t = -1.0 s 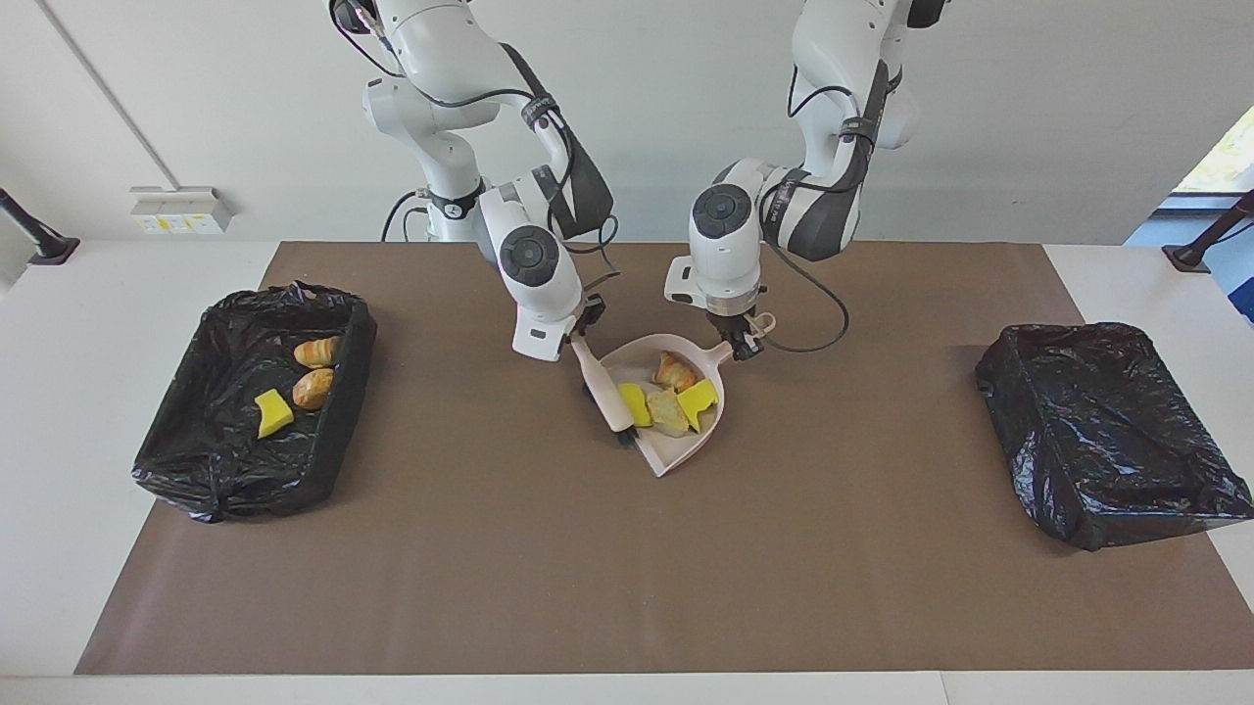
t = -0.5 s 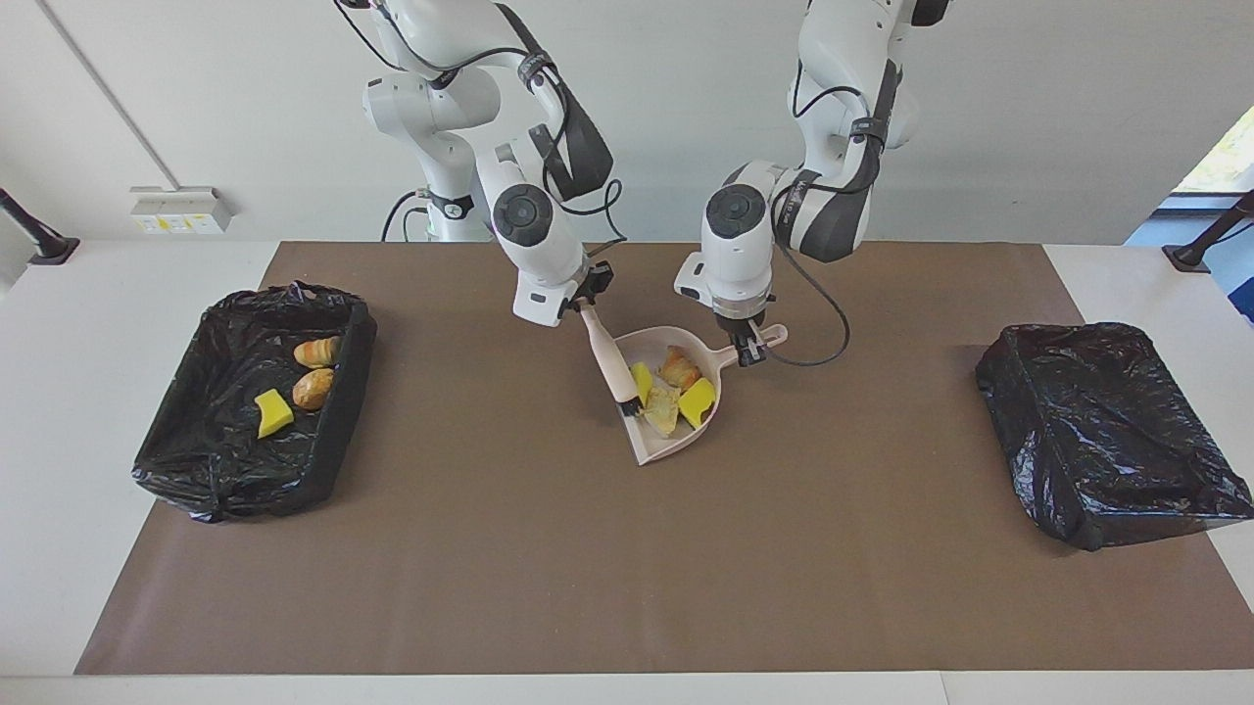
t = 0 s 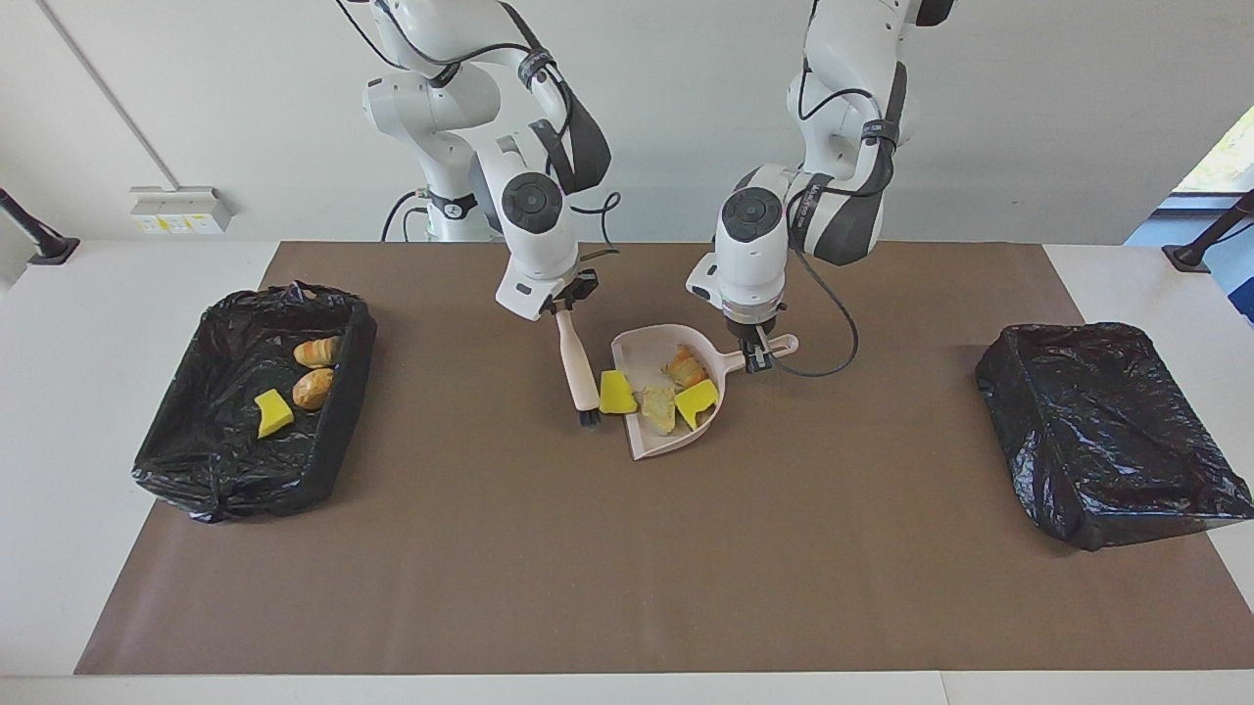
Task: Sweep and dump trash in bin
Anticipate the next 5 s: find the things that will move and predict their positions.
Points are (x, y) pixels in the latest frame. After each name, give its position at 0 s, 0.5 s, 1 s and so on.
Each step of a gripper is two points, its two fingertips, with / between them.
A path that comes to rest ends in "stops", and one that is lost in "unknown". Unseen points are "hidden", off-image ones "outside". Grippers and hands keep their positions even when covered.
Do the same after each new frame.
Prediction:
pink dustpan: (674, 386) (665, 383) (659, 378) (654, 373) (654, 372) (672, 367) (754, 359) (908, 366) (1047, 365) (1140, 382) (1187, 378)
hand brush with black bristles: (576, 362) (575, 362) (583, 349) (605, 326) (610, 307) (618, 297) (544, 281) (576, 282) (644, 290) (657, 301) (659, 315)
yellow sponge piece: (617, 392) (608, 389) (611, 378) (634, 364) (634, 360) (643, 348) (716, 340) (862, 348) (996, 348) (1083, 363) (1093, 372)
yellow and green sponge piece: (696, 401) (683, 398) (678, 393) (671, 390) (672, 390) (693, 386) (776, 382) (949, 385) (1100, 379) (1190, 396) (1191, 403)
golden brown croissant: (684, 366) (673, 363) (669, 359) (667, 355) (666, 354) (687, 351) (764, 343) (915, 348) (1051, 346) (1143, 359) (1147, 367)
pale ridged pastry piece: (658, 407) (644, 404) (641, 399) (635, 398) (641, 396) (660, 392) (742, 386) (914, 395) (1066, 395) (1154, 410) (1148, 418)
robot's left gripper: (750, 351)/(755, 366) (742, 351)/(747, 366) (733, 346)/(737, 361) (727, 345)/(731, 359) (726, 344)/(729, 359) (749, 344)/(752, 358) (831, 336)/(835, 352) (998, 329)/(1009, 344) (1151, 317)/(1167, 333) outside outside
robot's right gripper: (553, 310)/(567, 307) (542, 313)/(556, 310) (559, 297)/(573, 293) (591, 272)/(605, 269) (587, 253)/(601, 249) (597, 240)/(611, 237) (533, 222)/(548, 219) (567, 227)/(581, 226) (634, 242)/(648, 241) (644, 253)/(657, 251) (645, 270)/(657, 268)

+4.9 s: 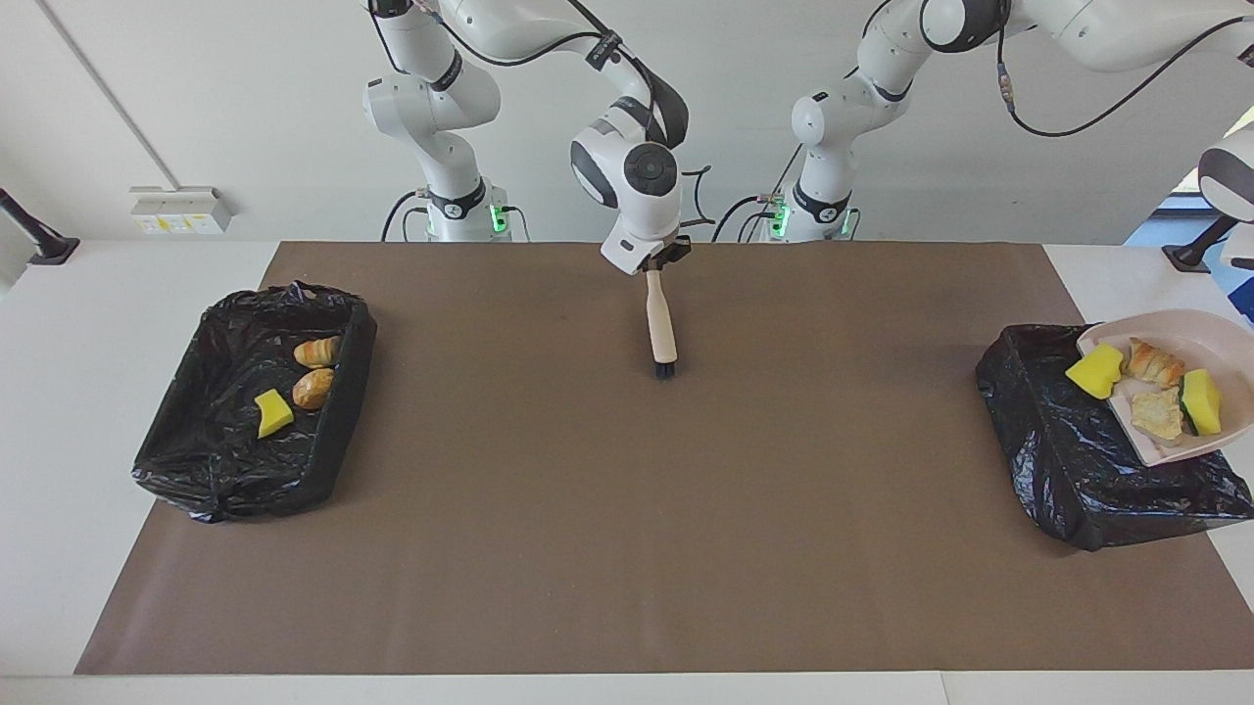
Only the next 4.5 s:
pink dustpan: (1180, 382) (1211, 366) (1166, 358) (1037, 388) (881, 437) (763, 458) (691, 470) (666, 479) stops
yellow and green sponge piece: (1201, 401) (1158, 407) (1141, 423) stops
golden brown croissant: (1154, 364) (1123, 376) hidden (1121, 388) stops
pale ridged pastry piece: (1156, 413) (1123, 433) (1100, 436) stops
robot's left gripper: outside outside outside (1128, 319)/(1145, 336) (931, 355)/(949, 367) (767, 372)/(786, 377) (668, 381)/(685, 382) (654, 400)/(682, 400) (755, 375)/(814, 374) (894, 296)/(961, 302)
robot's right gripper: (645, 268)/(658, 267) (645, 271)/(658, 270) (643, 275)/(666, 273) (602, 292)/(653, 287) (471, 337)/(529, 334) (351, 342)/(413, 347) (257, 256)/(325, 257) (259, 217)/(330, 215) (270, 225)/(340, 222) (276, 226)/(346, 223)

